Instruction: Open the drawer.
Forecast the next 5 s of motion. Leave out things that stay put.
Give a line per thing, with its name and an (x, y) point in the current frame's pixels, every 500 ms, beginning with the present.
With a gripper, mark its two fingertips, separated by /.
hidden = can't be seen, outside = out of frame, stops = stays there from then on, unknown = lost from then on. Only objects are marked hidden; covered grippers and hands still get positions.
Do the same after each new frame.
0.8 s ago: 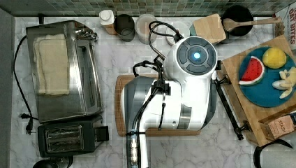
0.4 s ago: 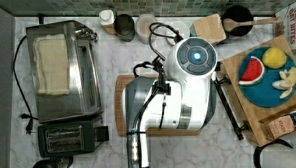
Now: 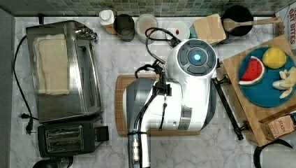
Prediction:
gripper: (183, 86)/(163, 71) (189, 84)/(166, 78) (201, 90)/(178, 91) (211, 91)/(189, 97) (226, 90)/(204, 96) (240, 98)/(219, 104) (241, 102)/(220, 107) (242, 102)/(221, 106) (242, 108)/(221, 110) (241, 106)/(221, 107) (239, 106)/(219, 110)

